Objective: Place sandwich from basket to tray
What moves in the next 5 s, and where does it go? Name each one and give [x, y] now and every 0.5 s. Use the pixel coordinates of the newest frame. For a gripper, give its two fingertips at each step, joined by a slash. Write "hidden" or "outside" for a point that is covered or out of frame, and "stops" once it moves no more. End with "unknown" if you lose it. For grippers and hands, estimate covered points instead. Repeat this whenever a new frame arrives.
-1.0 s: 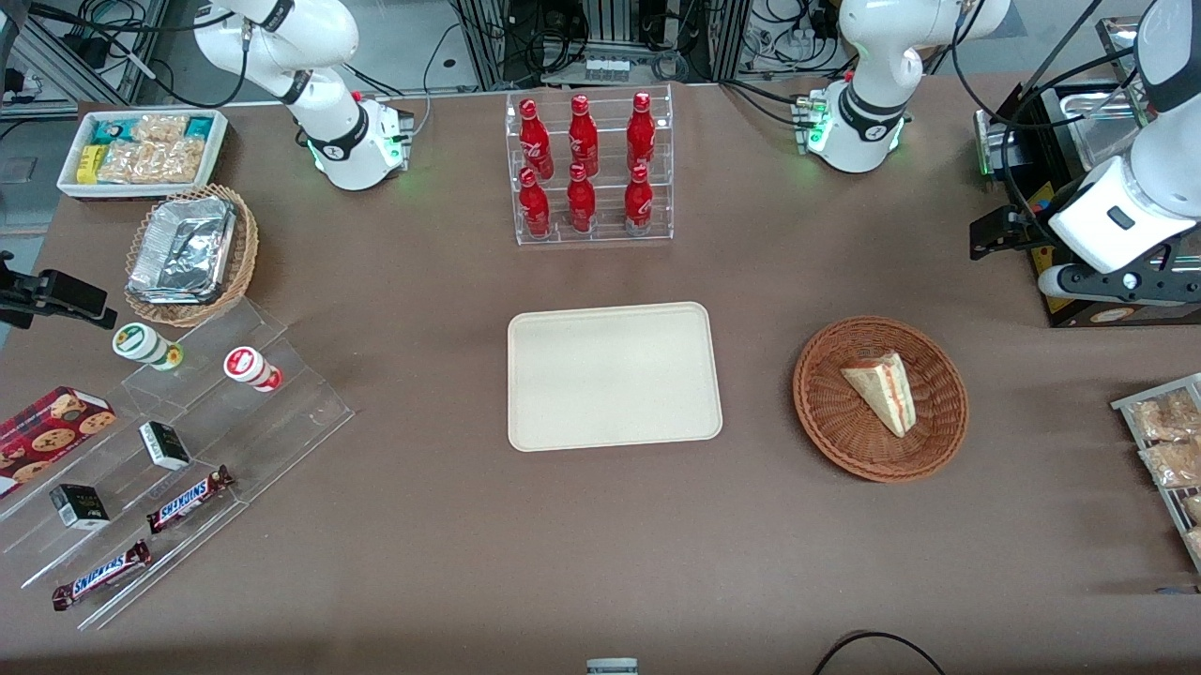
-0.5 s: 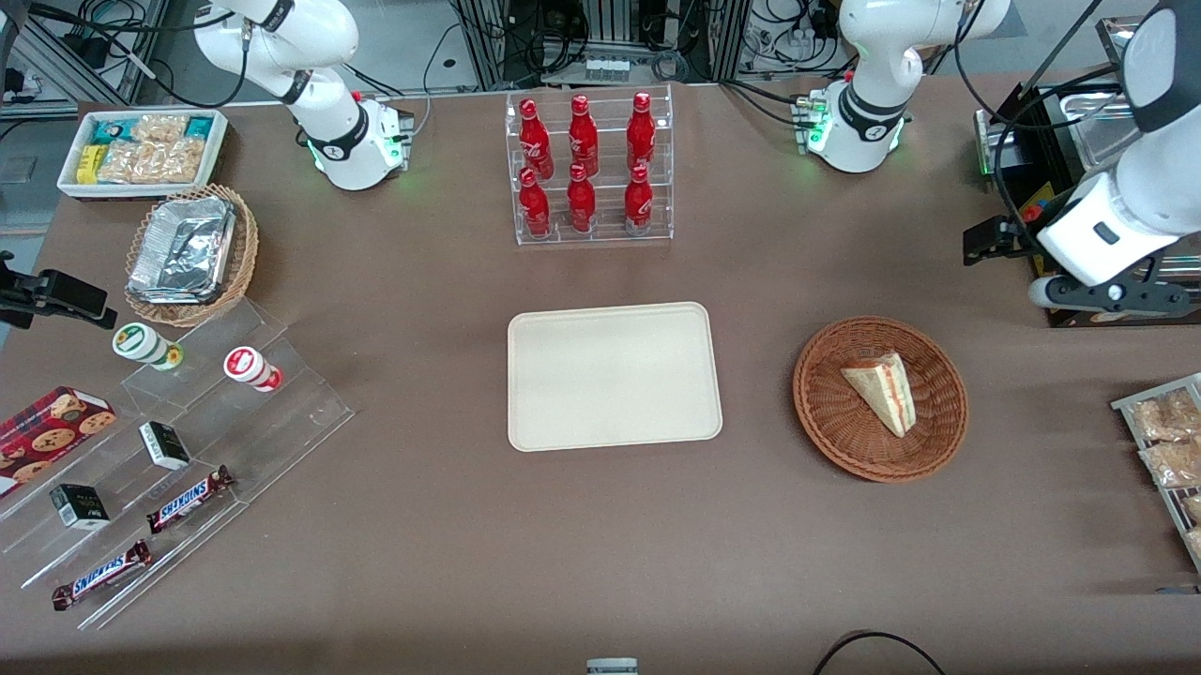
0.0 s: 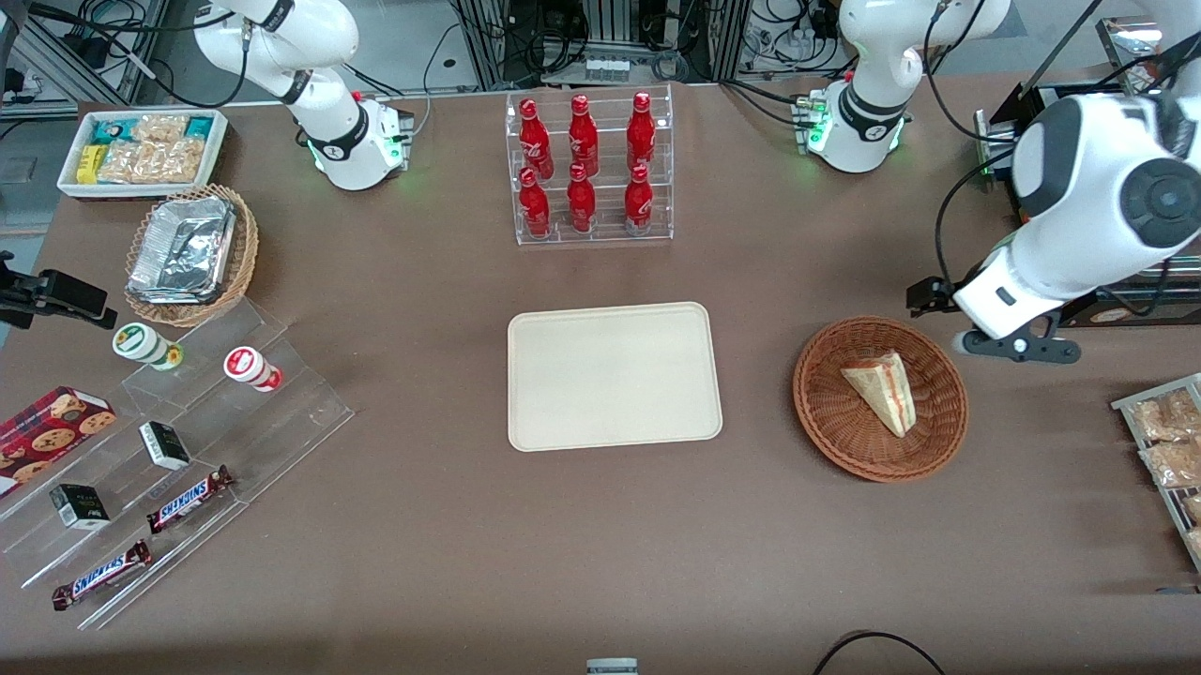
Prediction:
triangular sandwich: [884, 390] [884, 390] [884, 390] [884, 390] [884, 390] [885, 390] [882, 384] [853, 372] [764, 366] [674, 366] [627, 363]
gripper: [917, 311]/[981, 317] [893, 341]/[952, 344] [886, 361]/[934, 341] [882, 380]/[918, 346] [873, 385]/[907, 352] [870, 385]/[894, 360] [878, 375]/[888, 365] [854, 358]/[861, 353] [758, 344]/[767, 341] [658, 336]/[666, 334] [617, 340]/[625, 338]

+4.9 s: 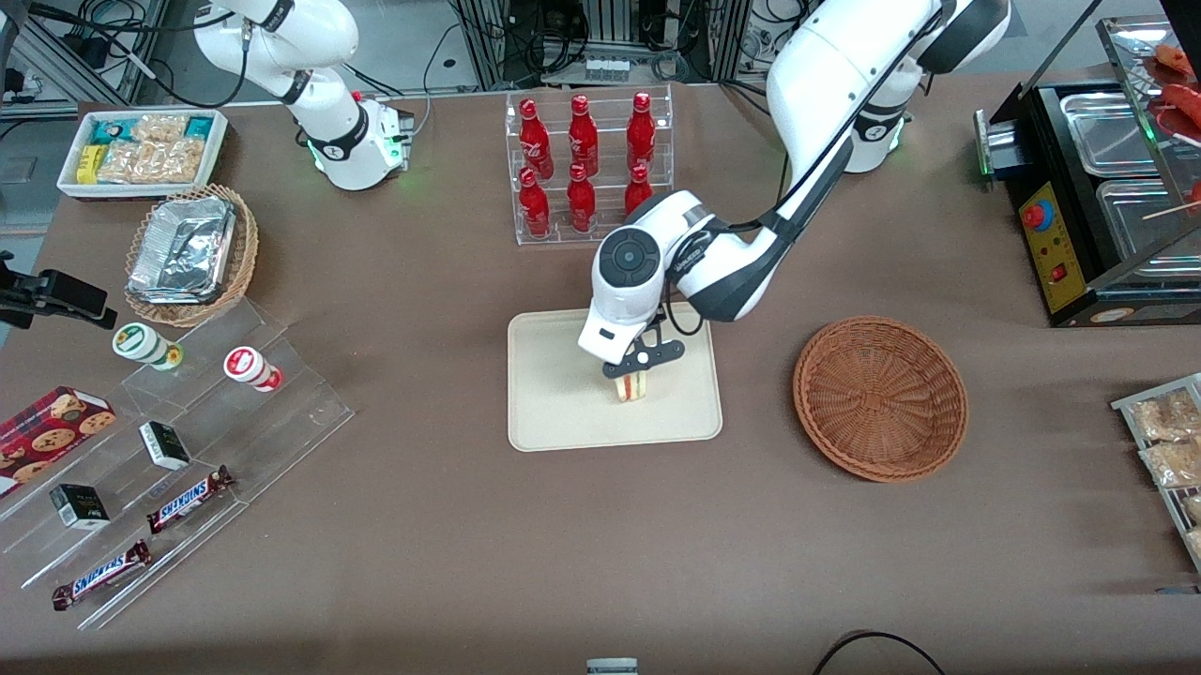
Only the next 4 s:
gripper: [620, 339]/[628, 336] [609, 347]/[617, 344] [601, 351]/[618, 345] [587, 352]/[636, 332] [608, 337]/[663, 317] [696, 364]/[754, 345] [805, 352]/[870, 343] [897, 298]/[966, 299] [963, 251]/[1036, 257]

